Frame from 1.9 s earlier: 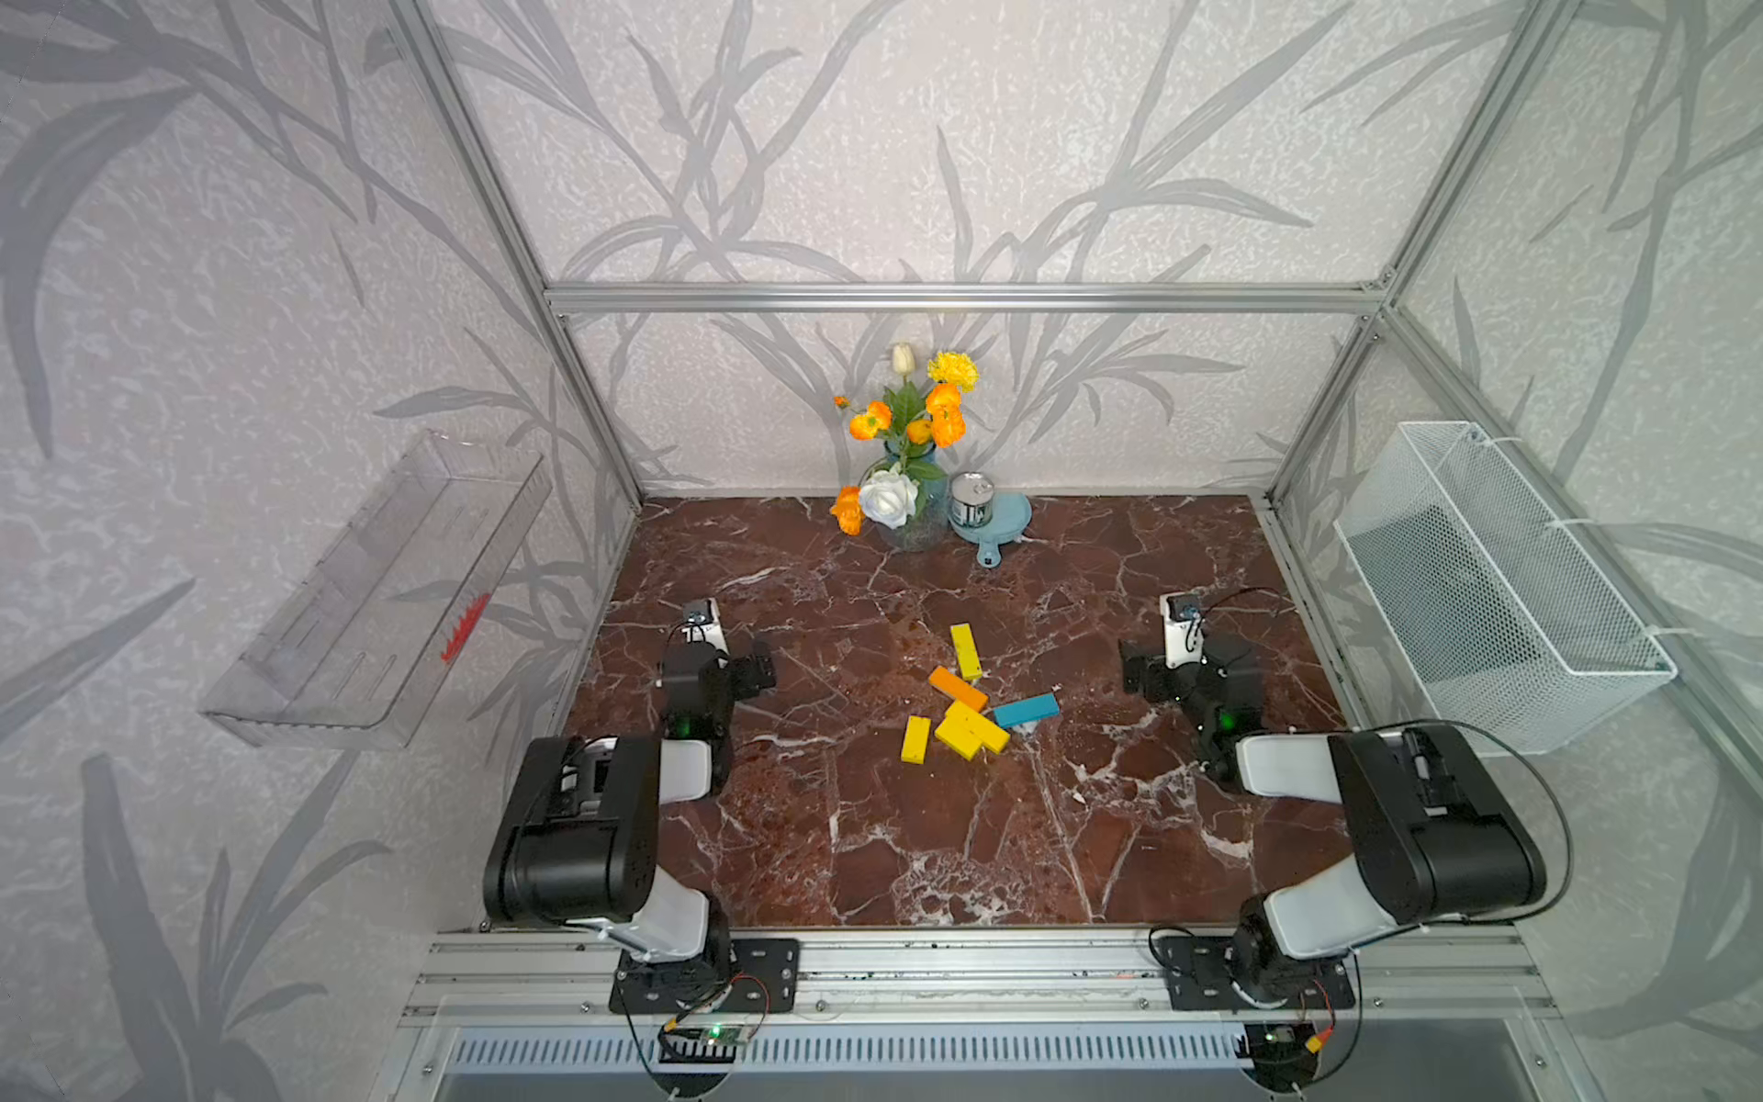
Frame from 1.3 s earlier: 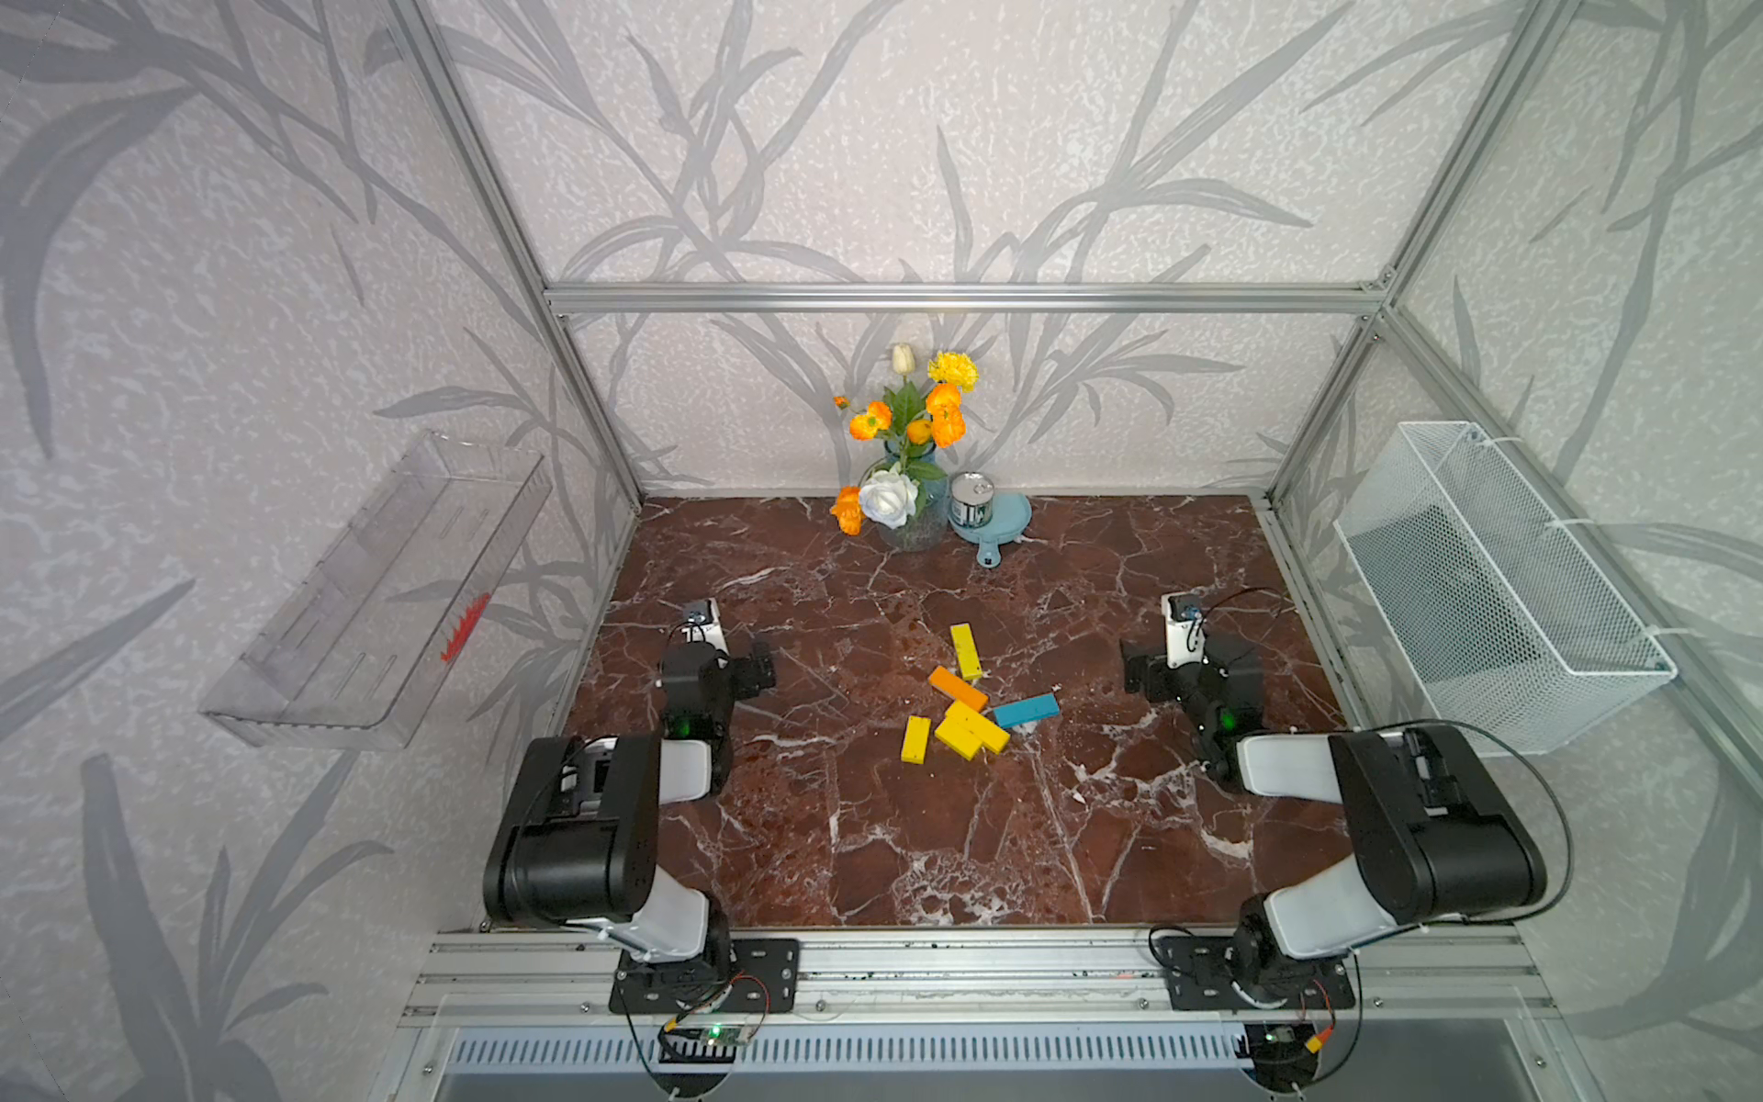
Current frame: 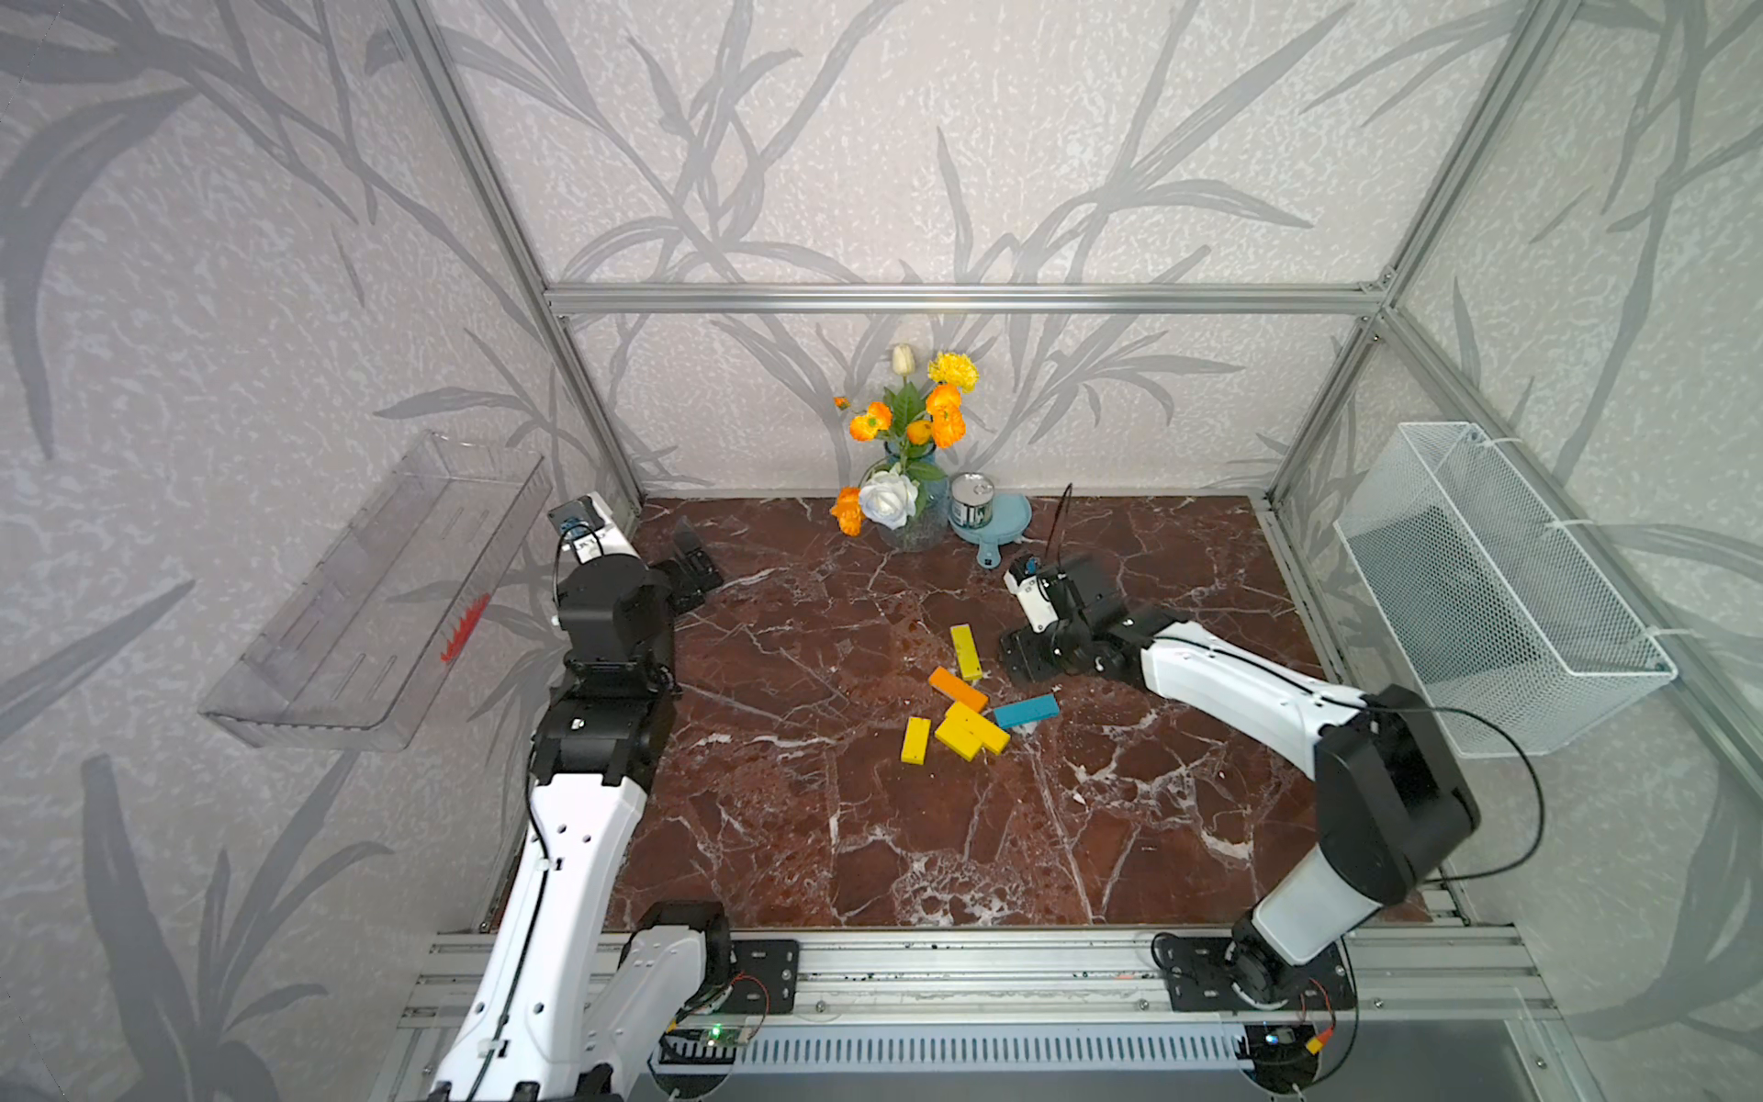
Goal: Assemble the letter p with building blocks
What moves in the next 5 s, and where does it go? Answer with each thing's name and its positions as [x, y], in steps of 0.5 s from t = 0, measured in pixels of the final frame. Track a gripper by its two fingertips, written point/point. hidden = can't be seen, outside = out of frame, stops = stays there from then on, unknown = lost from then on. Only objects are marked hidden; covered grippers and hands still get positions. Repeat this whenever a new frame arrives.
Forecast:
robot's left gripper: [603, 559]/[685, 522] [622, 579]/[701, 544] [636, 585]/[712, 551] [640, 586]/[715, 552] [640, 587]/[716, 554] [641, 587]/[718, 554] [646, 587]/[722, 556] [650, 593]/[725, 563] [663, 589]/[739, 564] [700, 587]/[773, 572] [845, 642]/[901, 631]
robot's right gripper: [995, 656]/[1042, 635] [958, 667]/[997, 649] [948, 671]/[983, 651] [949, 665]/[981, 647] [959, 654]/[977, 643] [965, 660]/[974, 645] [972, 653]/[976, 636] [985, 654]/[986, 637] [989, 666]/[991, 637] [991, 666]/[1000, 633] [1008, 707]/[1025, 683]

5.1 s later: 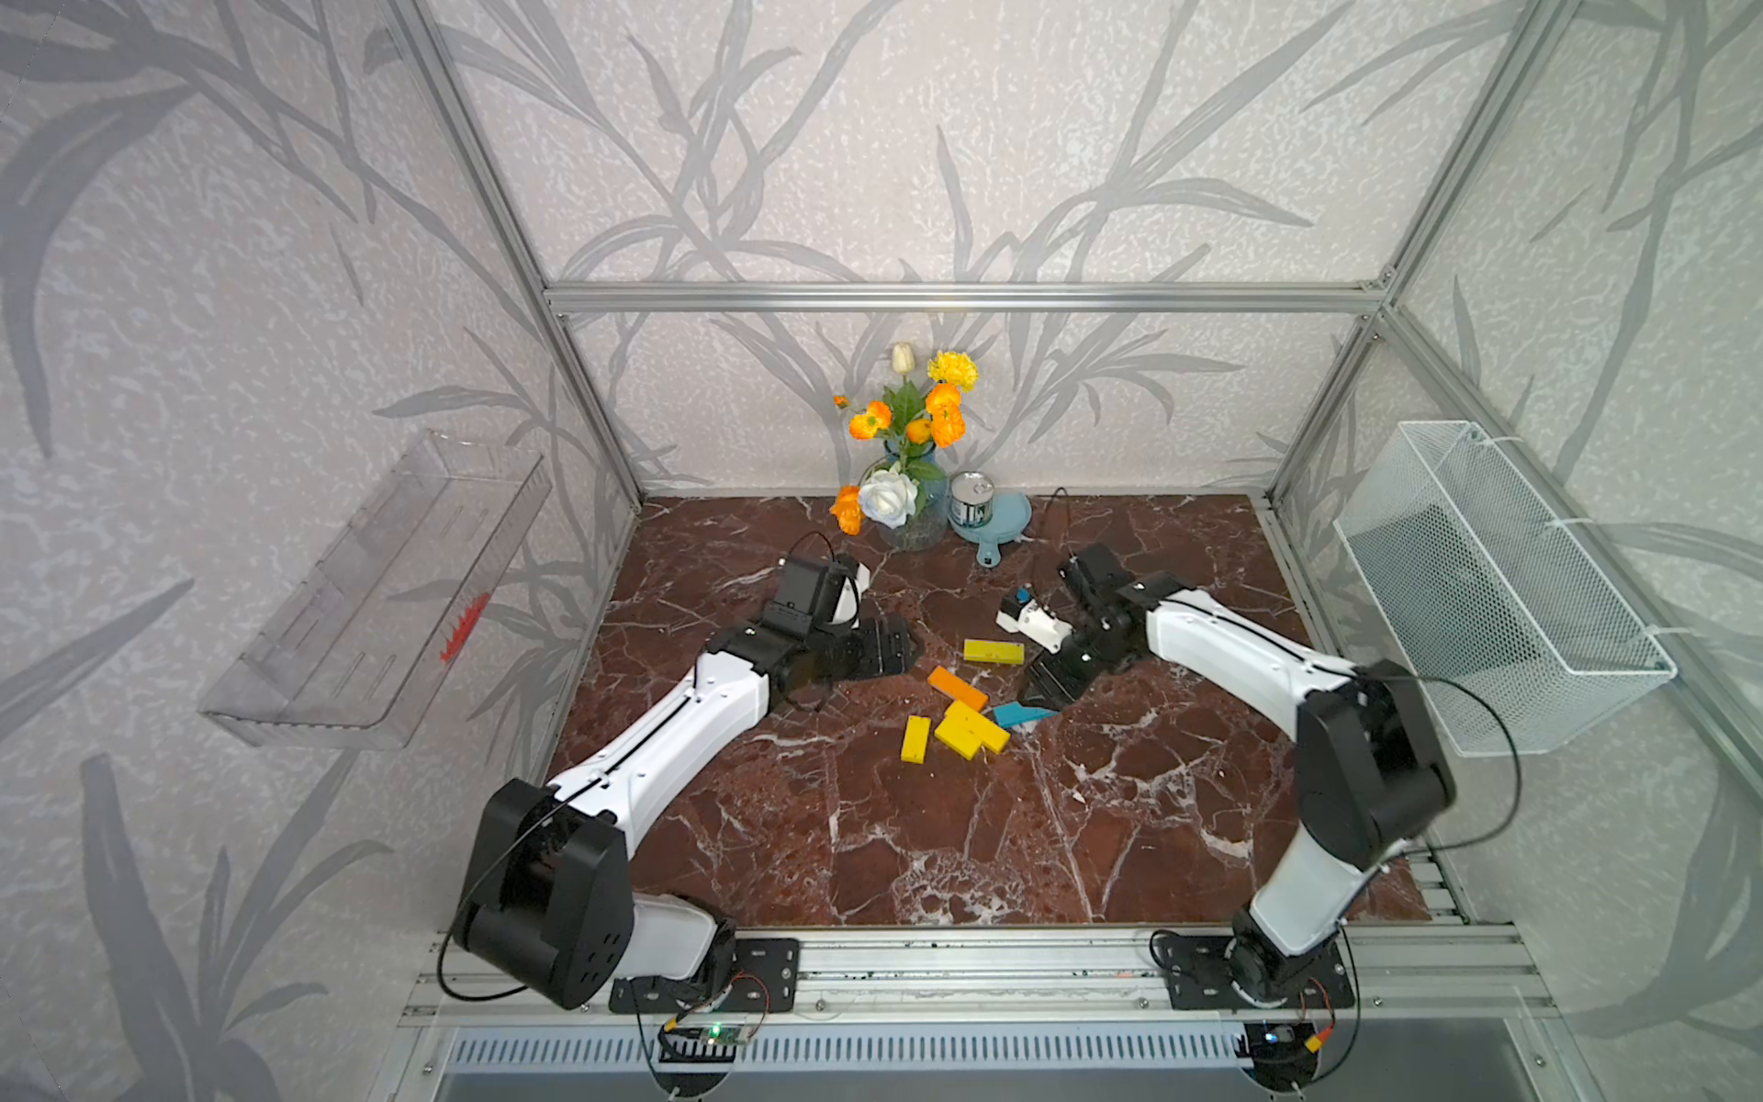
robot's left gripper: [864, 657]/[920, 646] [909, 692]/[963, 684] [917, 680]/[968, 664] [933, 686]/[971, 669] [940, 682]/[974, 668] [935, 688]/[971, 676] [948, 686]/[975, 675] [948, 690]/[964, 685] [925, 690]/[942, 690] [934, 685]/[951, 686] [951, 688]/[967, 689]
robot's right gripper: [1019, 702]/[1039, 681] [1069, 665]/[1101, 649] [1080, 664]/[1113, 649] [1080, 669]/[1112, 654] stops

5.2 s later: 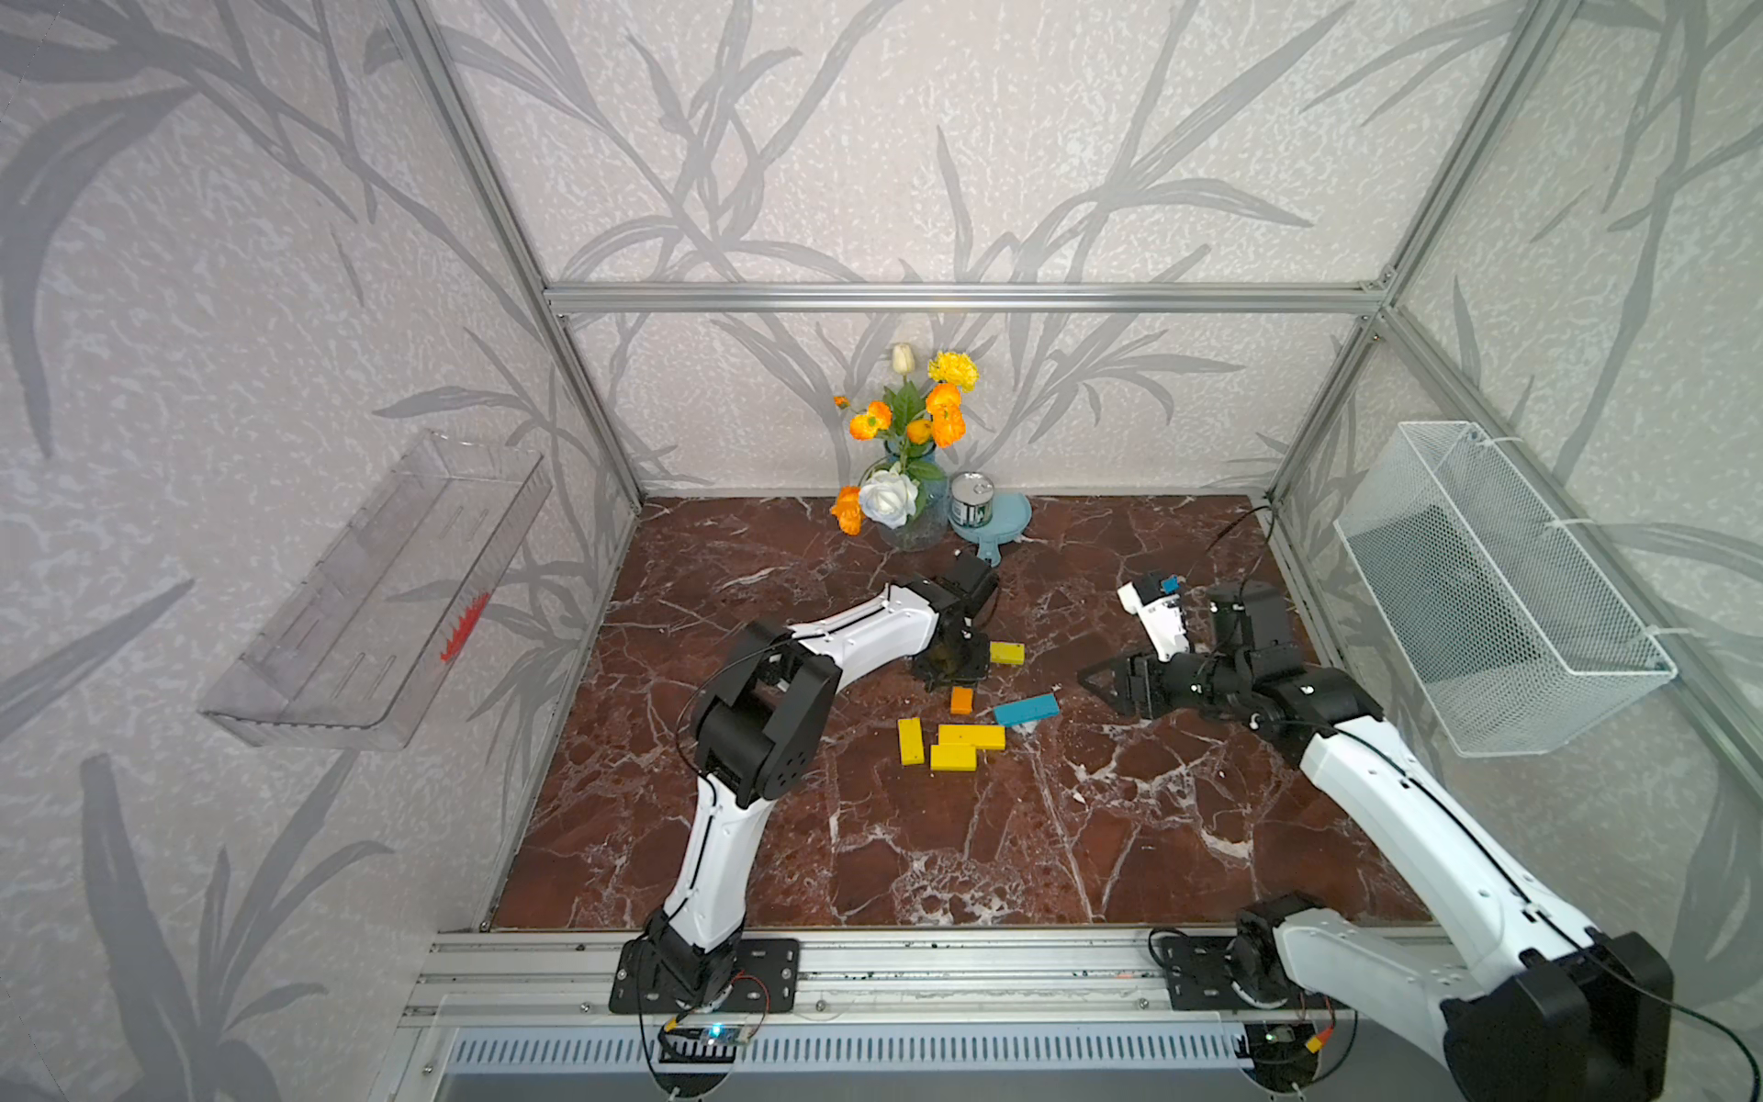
robot's left gripper: [959, 682]/[975, 682] [960, 682]/[977, 683] [960, 684]/[976, 684] [937, 683]/[1000, 682] [873, 585]/[944, 577] [775, 554]/[841, 530] [759, 554]/[822, 528] [756, 558]/[819, 531] stops
robot's right gripper: [1080, 677]/[1108, 668] [1080, 679]/[1108, 669] [1080, 680]/[1108, 671] [1080, 681]/[1108, 671] [1046, 711]/[1070, 685] [1039, 748]/[1045, 700] [1029, 738]/[1028, 692] [1024, 732]/[1021, 690] [1025, 738]/[1022, 699] [1026, 725]/[1025, 705] [1028, 725]/[1033, 709]

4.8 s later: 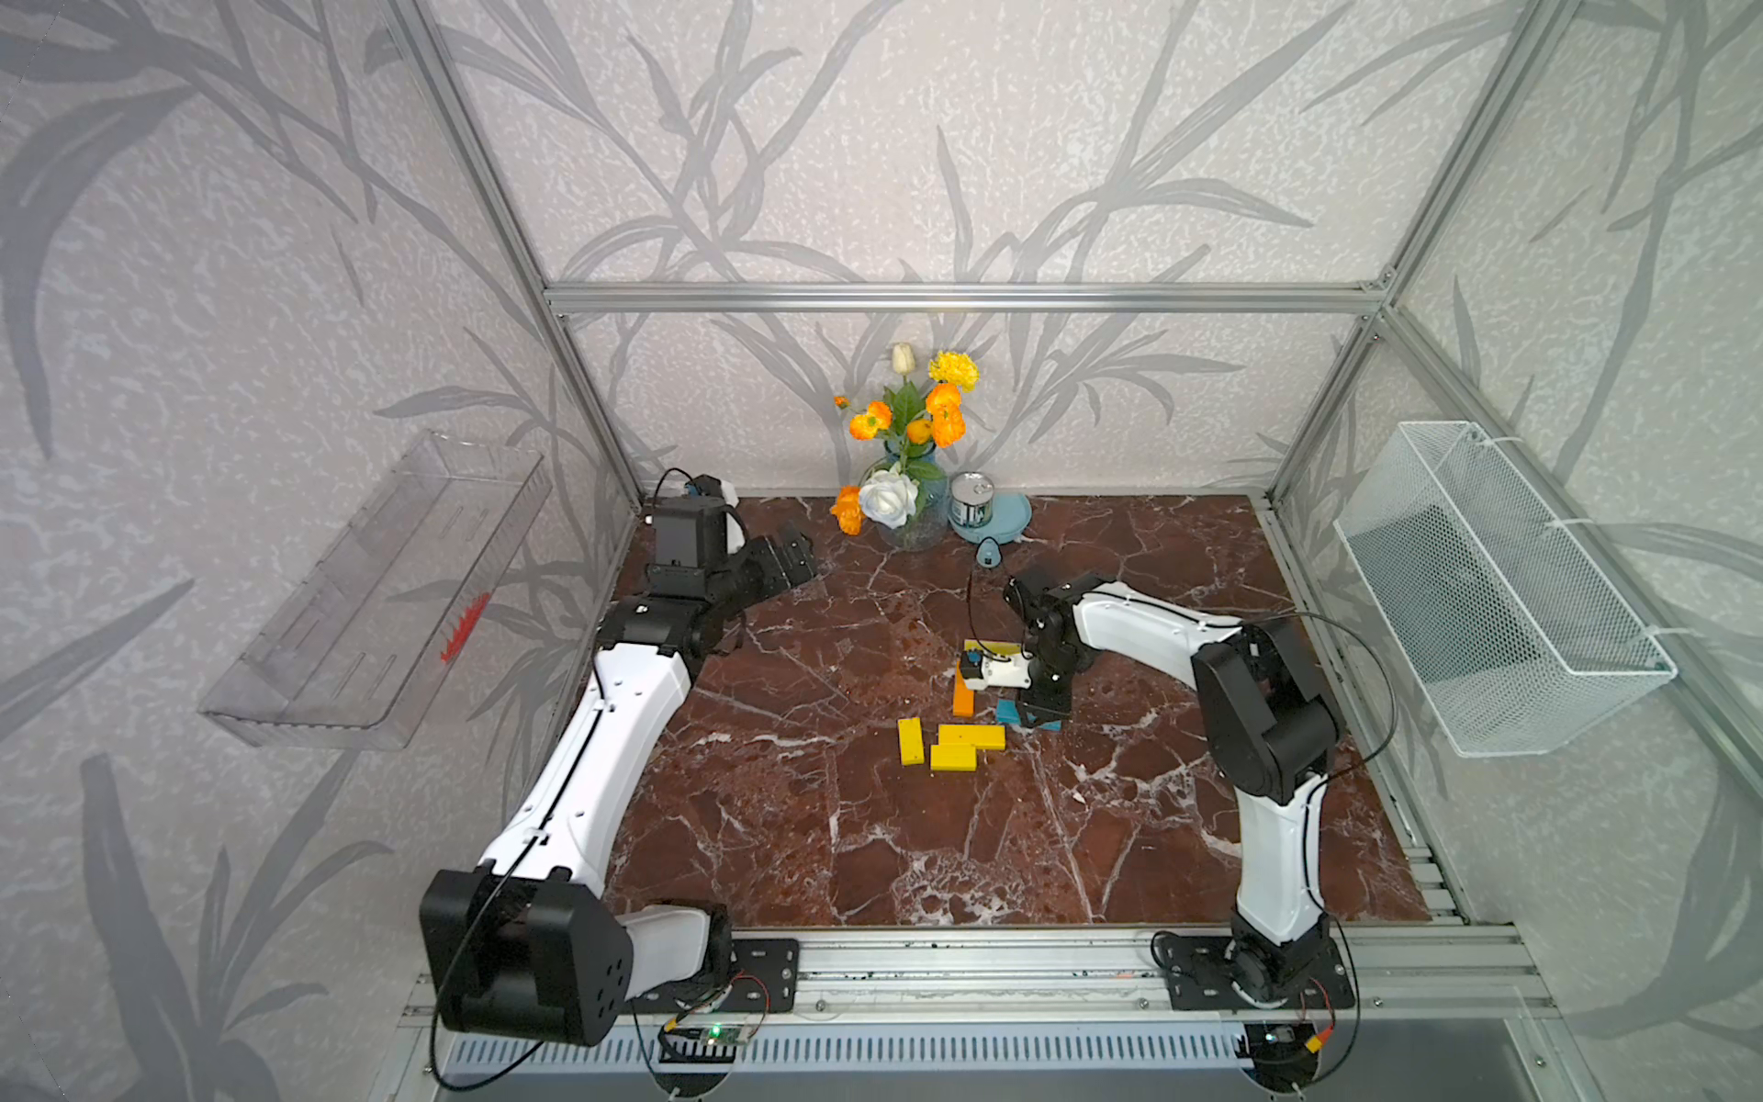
blue block: [1030, 714] [1044, 696] [1053, 687] [1055, 686] [1056, 684] [1060, 681] [1061, 683] [1046, 677] stops
robot's left gripper: [751, 568]/[812, 540] [776, 600]/[835, 574] [847, 689]/[911, 680] [876, 673]/[940, 672] [868, 684]/[932, 691] stops
robot's right gripper: [1028, 725]/[1029, 708] [1025, 709]/[1036, 695] [1048, 689]/[1063, 683] [1047, 689]/[1062, 684] [1049, 686]/[1065, 681] [1051, 690]/[1068, 685] [1046, 686]/[1064, 683] [1031, 679]/[1050, 677] [1029, 677]/[1048, 675] stops

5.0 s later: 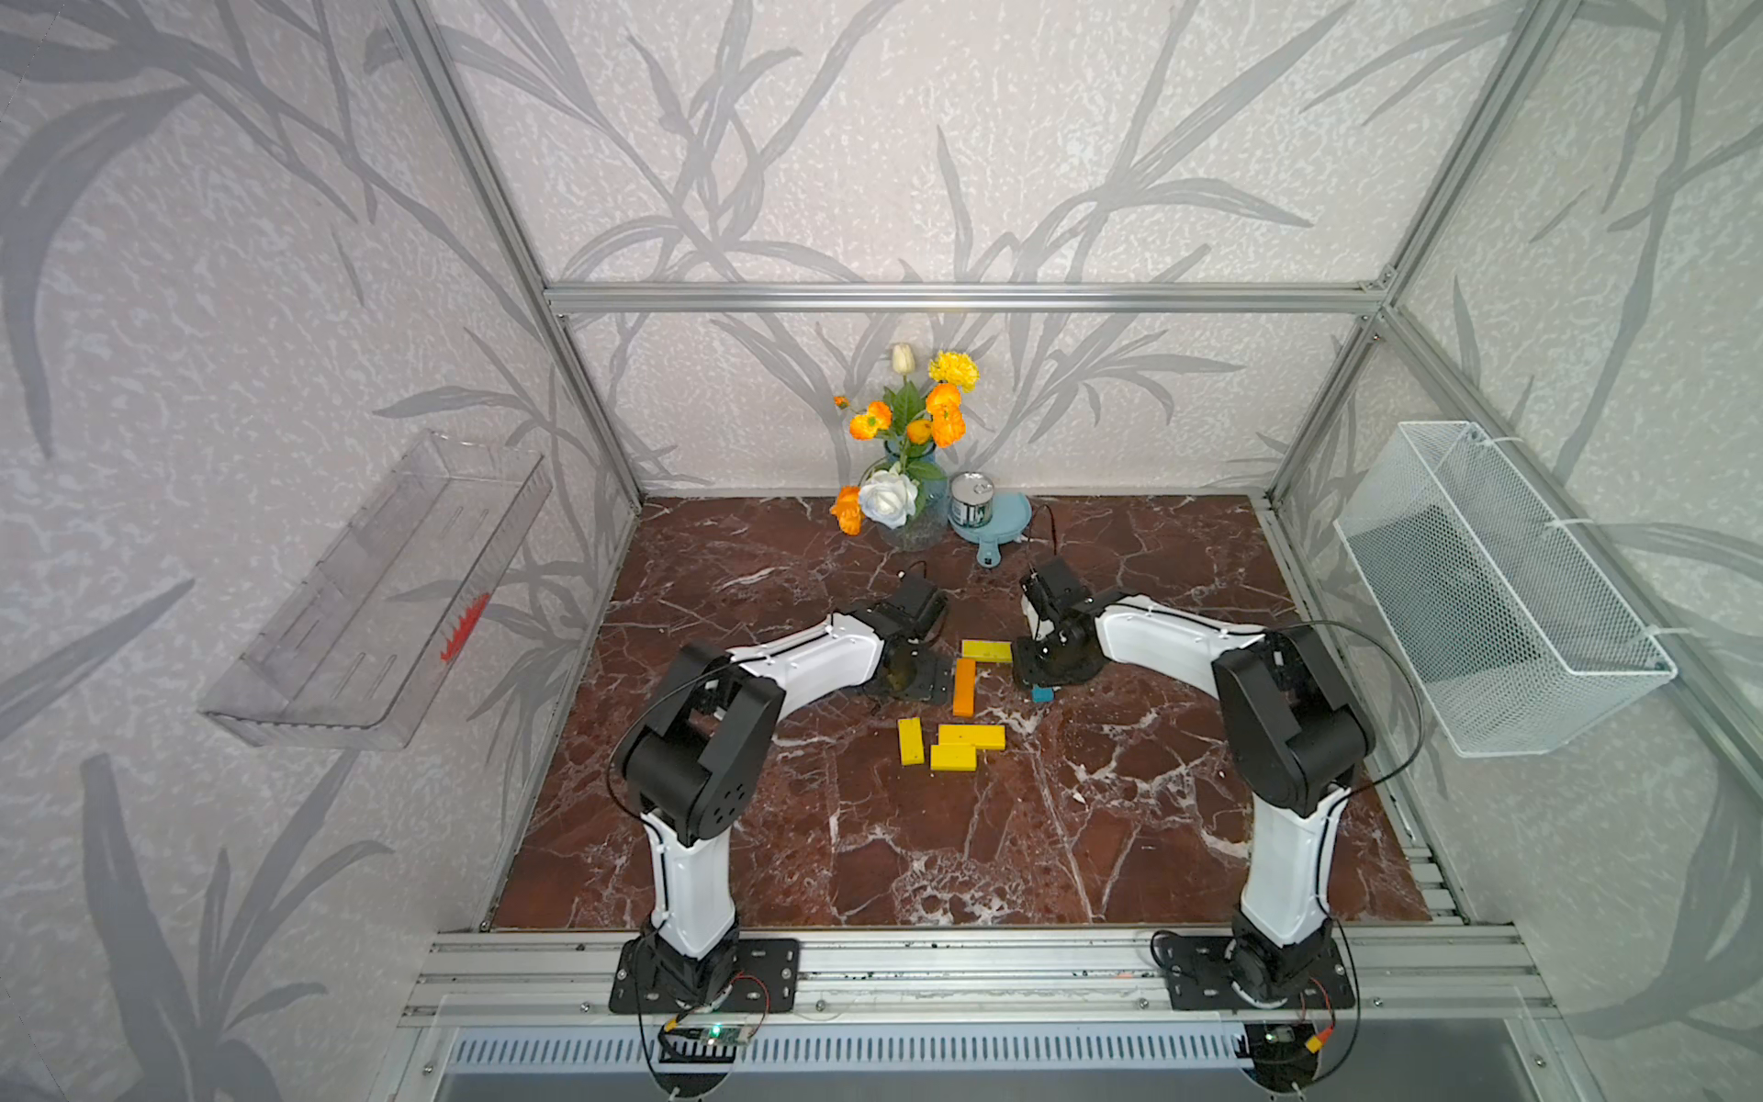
robot's left gripper: [873, 683]/[937, 690] [874, 684]/[937, 691] [882, 691]/[945, 699] [877, 690]/[940, 699] [877, 690]/[940, 698] [871, 687]/[934, 695] [873, 685]/[936, 693] [873, 685]/[936, 692] [873, 685]/[936, 692] [836, 613]/[906, 609] [757, 584]/[830, 567]
robot's right gripper: [1015, 677]/[1049, 675] [1038, 643]/[1075, 644] [1054, 651]/[1090, 652] [1060, 683]/[1095, 681] [1044, 687]/[1078, 683] [1063, 670]/[1097, 666] [1049, 655]/[1082, 652] [1044, 647]/[1077, 644] [1047, 644]/[1080, 641] [1003, 679]/[1033, 656] [1004, 758]/[1026, 719]

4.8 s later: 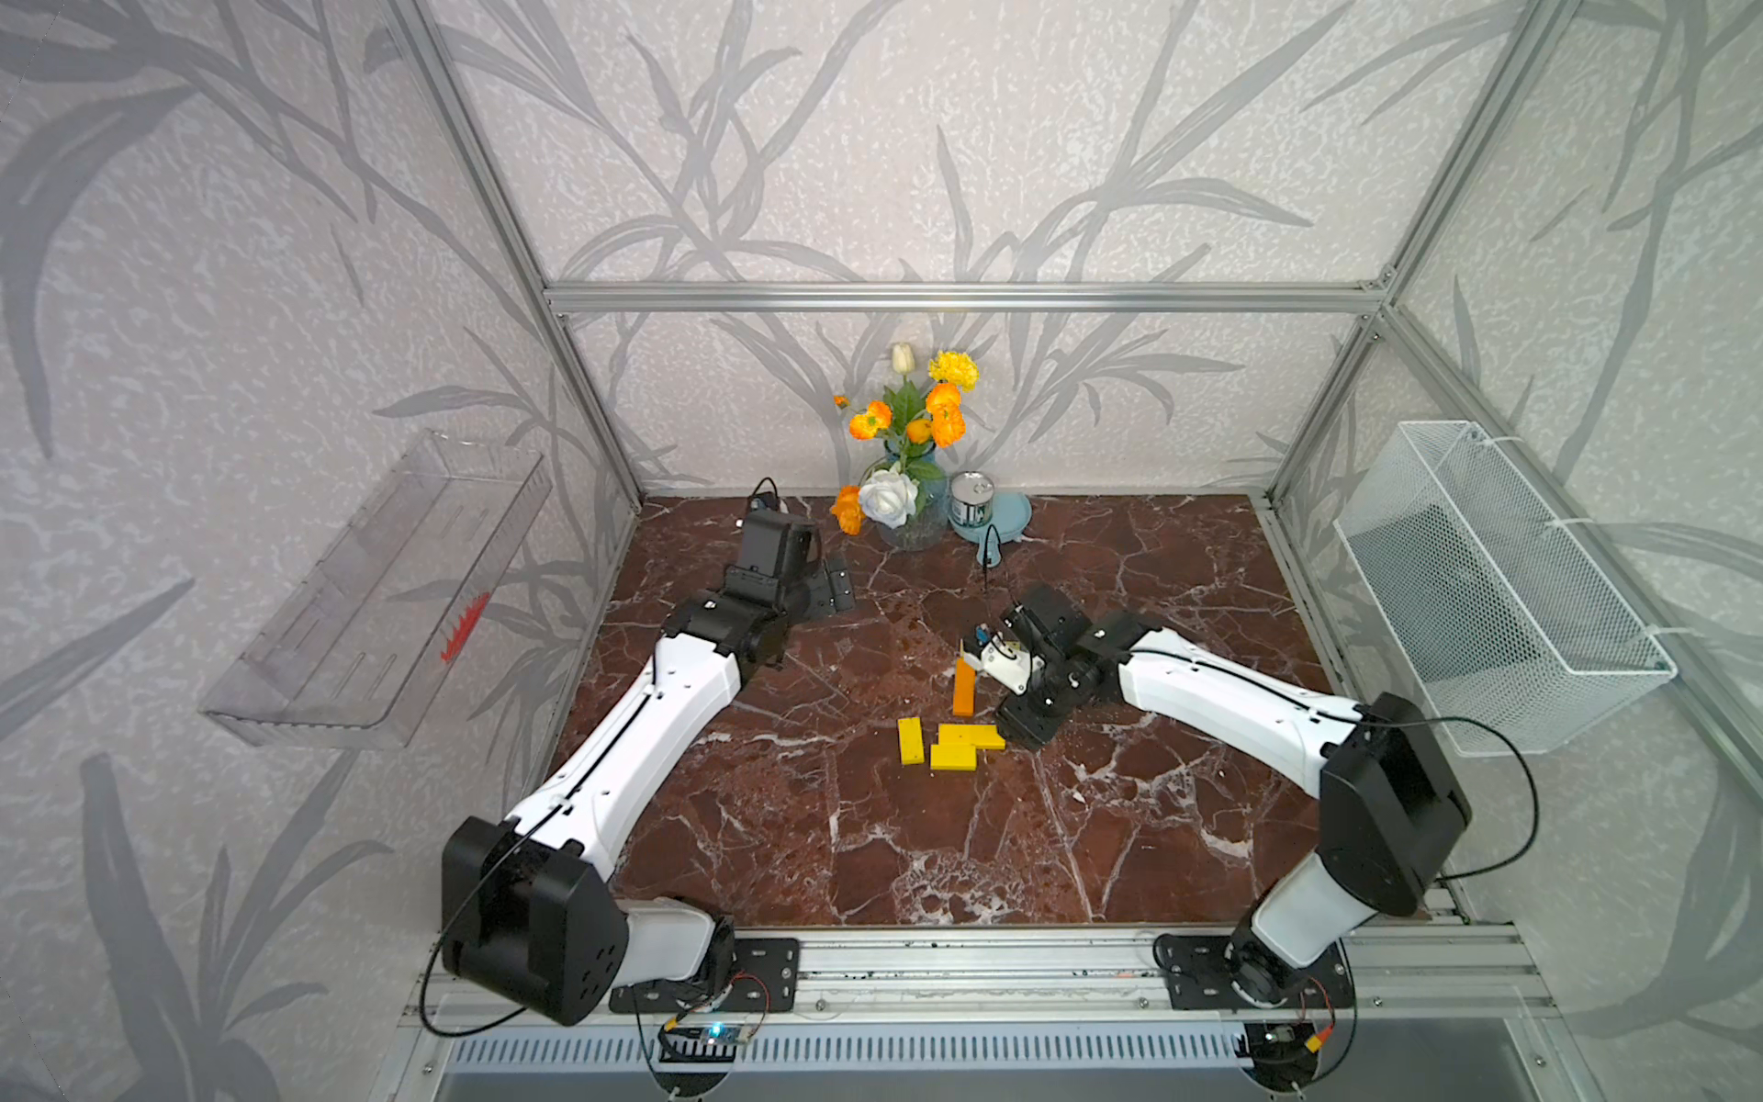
robot's right gripper: [1003, 735]/[1028, 700] [998, 761]/[1019, 719] [981, 762]/[996, 721] [981, 762]/[993, 723] [984, 758]/[993, 730] [986, 755]/[993, 732] [1001, 764]/[1005, 742] [1005, 765]/[1012, 730] [994, 781]/[1001, 748] [989, 768]/[995, 745] [1006, 761]/[1011, 740]

